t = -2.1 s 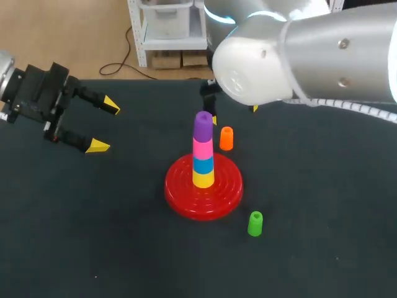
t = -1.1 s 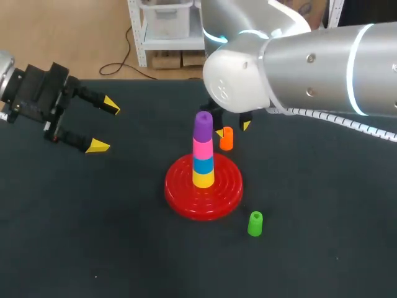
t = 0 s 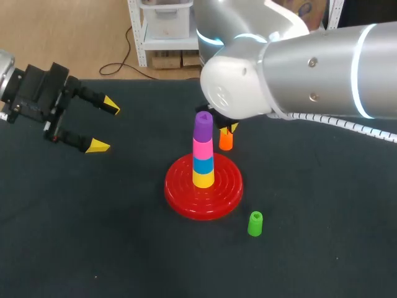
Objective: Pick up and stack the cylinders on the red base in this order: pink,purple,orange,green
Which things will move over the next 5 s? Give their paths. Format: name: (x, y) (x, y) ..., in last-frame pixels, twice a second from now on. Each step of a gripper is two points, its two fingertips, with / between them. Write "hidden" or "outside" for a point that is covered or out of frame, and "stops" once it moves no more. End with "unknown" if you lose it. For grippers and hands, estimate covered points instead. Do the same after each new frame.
orange cylinder: (226, 138) (226, 138) (226, 137) (226, 136) (226, 111) (227, 83) (216, 89) (207, 107) (202, 107) stops
robot's right gripper: (228, 132)/(230, 131) (216, 134)/(241, 126) (213, 136)/(243, 125) (223, 133)/(232, 130) (223, 112)/(233, 108) (227, 76)/(238, 71) (214, 84)/(225, 78) (204, 104)/(215, 97) (202, 105)/(212, 98) (201, 106)/(211, 99) (203, 98)/(236, 77)

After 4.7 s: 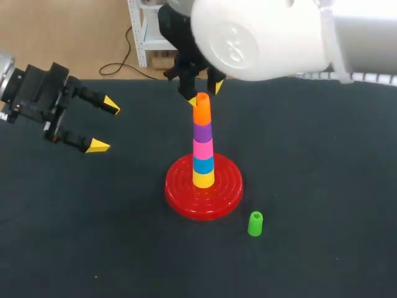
green cylinder: (255, 223) (255, 223) (255, 223) (255, 223) (255, 223) (255, 223) (255, 223) (255, 223) (255, 223) (250, 188) (239, 142)
robot's right gripper: (196, 102)/(212, 92) (225, 121)/(260, 95) (252, 182)/(281, 153) (251, 219)/(274, 188) (246, 224)/(268, 195) (249, 216)/(262, 200) (250, 220)/(261, 206) (253, 221)/(262, 209) (253, 219)/(259, 212) (246, 186)/(253, 178) (237, 137)/(244, 129)

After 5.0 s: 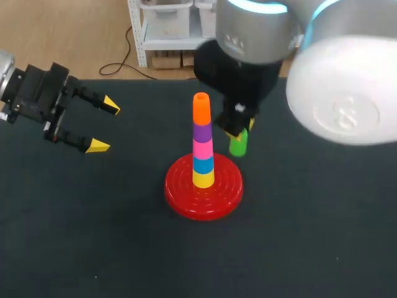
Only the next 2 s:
green cylinder: (239, 142) (225, 117) (212, 93) (204, 86) (201, 86)
robot's right gripper: (237, 137)/(244, 129) (222, 95)/(229, 87) (210, 85)/(218, 77) (202, 81)/(210, 73) (198, 80)/(206, 73)

